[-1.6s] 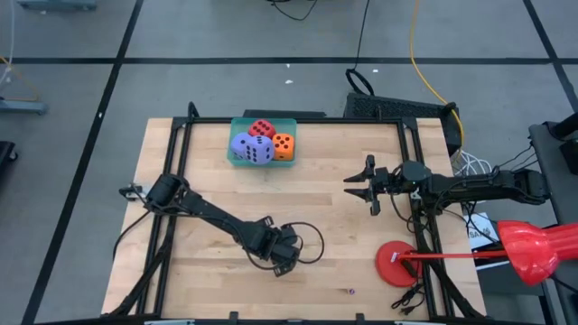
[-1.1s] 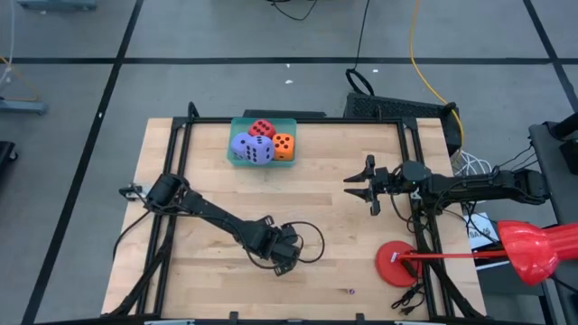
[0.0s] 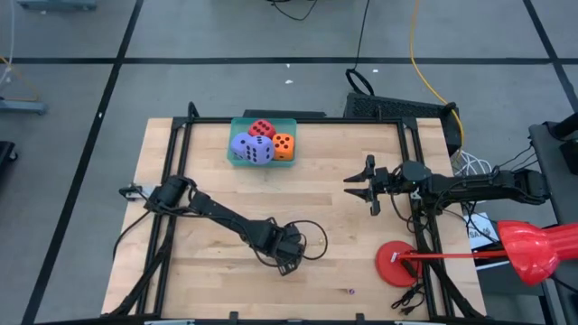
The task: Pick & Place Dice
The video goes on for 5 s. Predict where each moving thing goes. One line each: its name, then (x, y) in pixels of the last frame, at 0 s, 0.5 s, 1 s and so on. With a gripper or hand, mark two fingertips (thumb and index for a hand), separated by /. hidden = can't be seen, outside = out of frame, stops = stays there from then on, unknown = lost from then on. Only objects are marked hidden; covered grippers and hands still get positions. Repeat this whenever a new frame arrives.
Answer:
robot's left gripper: (283, 242)/(287, 251) (284, 240)/(288, 249) (284, 241)/(287, 249) (285, 246)/(285, 247) (285, 247)/(285, 247) (284, 244)/(286, 249) (284, 243)/(287, 248) (282, 242)/(285, 247) (283, 243)/(286, 247) (285, 245)/(286, 246) (290, 236)/(291, 238)

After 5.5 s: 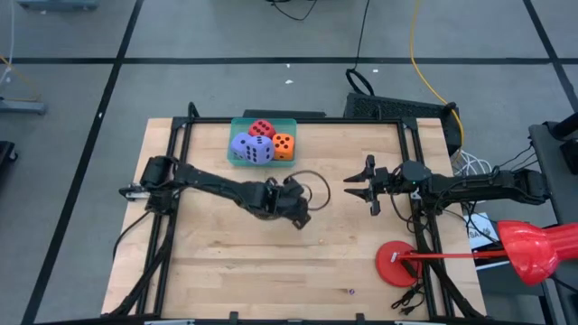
robot's left gripper: (296, 199)/(298, 201) (296, 169)/(298, 171) (294, 156)/(296, 157) (288, 159)/(290, 160) (285, 154)/(287, 154) (282, 152)/(285, 153) (282, 152)/(285, 153) (281, 152)/(286, 154) (280, 152)/(288, 155) (289, 158)/(295, 163) (297, 181)/(300, 188)

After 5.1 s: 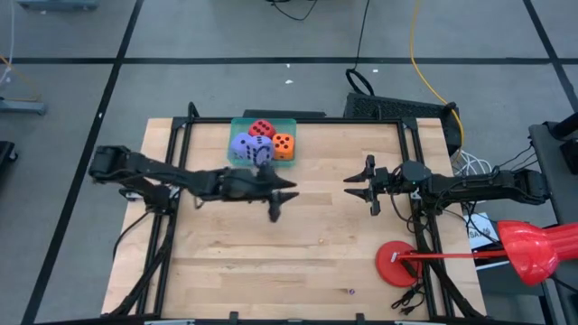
robot's left gripper: (297, 184)/(299, 192) (255, 189)/(255, 198) (233, 186)/(233, 194) (224, 182)/(225, 190) stops
robot's right gripper: (344, 189)/(343, 182) (344, 189)/(343, 181) (344, 189)/(343, 182) (344, 189)/(343, 181) (344, 189)/(343, 182) (344, 189)/(343, 182) (345, 189)/(344, 182) (346, 190)/(343, 182) (338, 207)/(337, 199) (322, 240)/(319, 232) (329, 252)/(323, 246)

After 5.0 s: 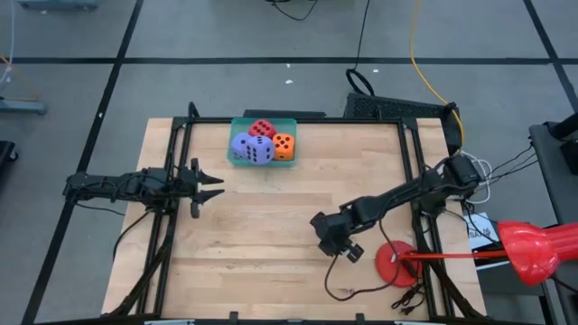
small yellow die: hidden hidden hidden hidden hidden hidden hidden hidden (312, 232) (300, 202) (293, 158)
robot's right gripper: (329, 252)/(323, 246) (325, 244)/(319, 238) (325, 242)/(319, 237) (322, 243)/(317, 238) (322, 241)/(317, 236) (322, 242)/(317, 236) (320, 245)/(316, 240) (320, 243)/(317, 240) (316, 240)/(313, 237) (300, 209)/(298, 205) (291, 158)/(292, 154)

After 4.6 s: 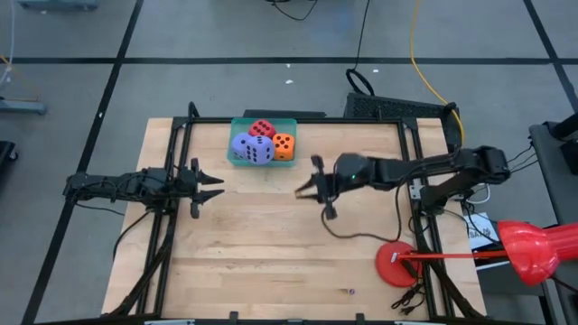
small yellow die: (297, 194) (292, 149) (273, 140) (272, 143) (277, 148) (279, 151) (282, 153) (283, 154) (284, 154) (284, 154) hidden
robot's right gripper: (297, 199)/(296, 195) (290, 153)/(290, 149) (265, 135)/(266, 132) (272, 143)/(273, 140) (279, 154)/(280, 152) stops

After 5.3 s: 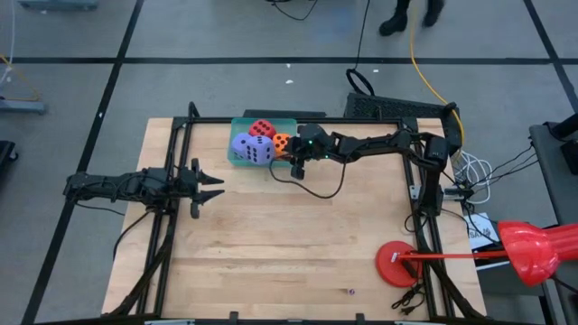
human hand: outside outside (282, 22)/(284, 26) (220, 57)/(224, 61) (126, 108)/(130, 113) (77, 163)/(84, 167) outside outside outside outside outside
robot's right gripper: (280, 157)/(281, 151) (285, 162)/(286, 156) (284, 160)/(285, 155) (284, 162)/(285, 156) (286, 165)/(287, 158) (287, 168)/(288, 158) (288, 168)/(288, 159) (284, 165)/(286, 156) (279, 158)/(282, 149) (296, 188)/(296, 179) (317, 237)/(315, 227)

